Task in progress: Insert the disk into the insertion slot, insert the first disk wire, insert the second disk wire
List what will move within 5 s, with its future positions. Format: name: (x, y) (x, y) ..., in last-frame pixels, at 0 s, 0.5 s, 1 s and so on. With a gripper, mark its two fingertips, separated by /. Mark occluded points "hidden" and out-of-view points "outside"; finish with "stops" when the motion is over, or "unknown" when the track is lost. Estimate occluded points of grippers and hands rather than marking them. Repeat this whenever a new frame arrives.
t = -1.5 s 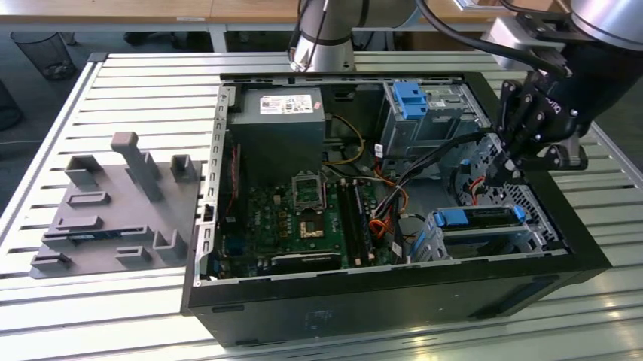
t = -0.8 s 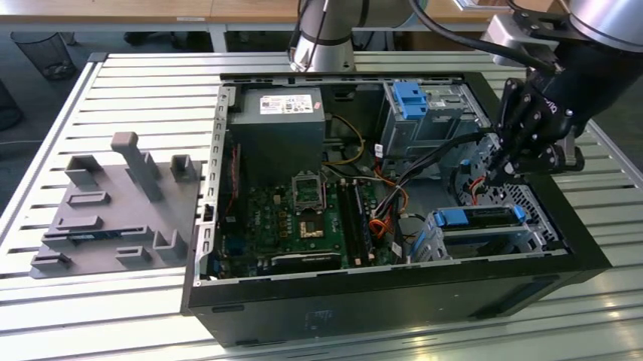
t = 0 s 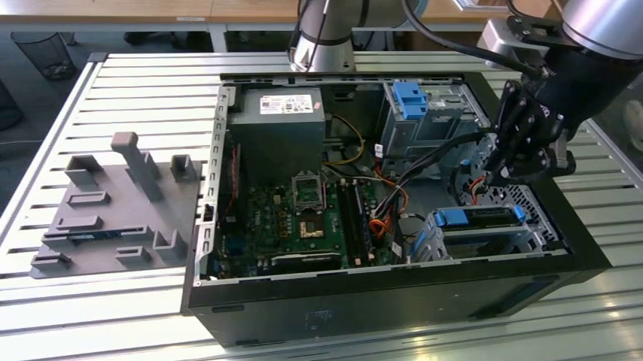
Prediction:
gripper: (491, 171)/(495, 184) (490, 172)/(493, 185) (490, 175)/(492, 184) (490, 178)/(491, 182) (490, 179)/(492, 183) (491, 180)/(493, 185) (492, 185)/(494, 189) (495, 192)/(498, 197) (496, 198)/(498, 203) stops

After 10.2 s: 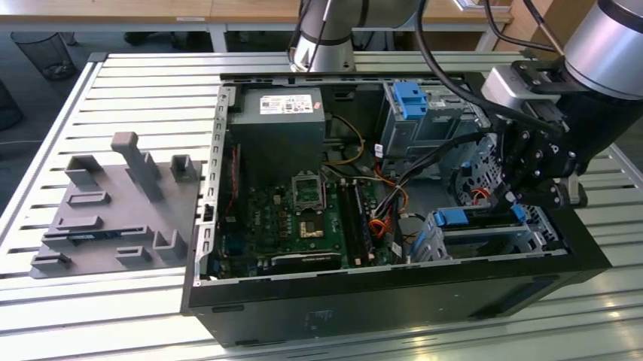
gripper: (499, 203)/(499, 204) (499, 203)/(499, 204) (499, 203)/(499, 204) (497, 203)/(497, 204) (494, 204)/(494, 204) (490, 204)/(490, 204) (484, 204)/(484, 204) (484, 198)/(484, 198) (484, 190)/(484, 190) (477, 186)/(477, 186) (471, 174)/(472, 175)

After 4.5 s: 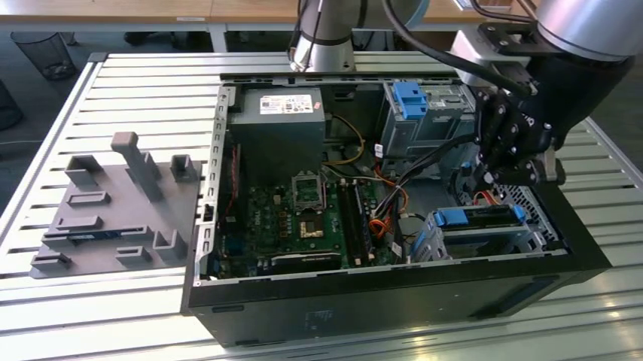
gripper: (477, 186)/(477, 186) (471, 174)/(472, 175) (468, 168)/(468, 168) (464, 163)/(467, 168) (461, 161)/(466, 170) (460, 163)/(464, 172) (459, 166)/(463, 175) (459, 169)/(464, 178) (461, 172)/(464, 178) stops

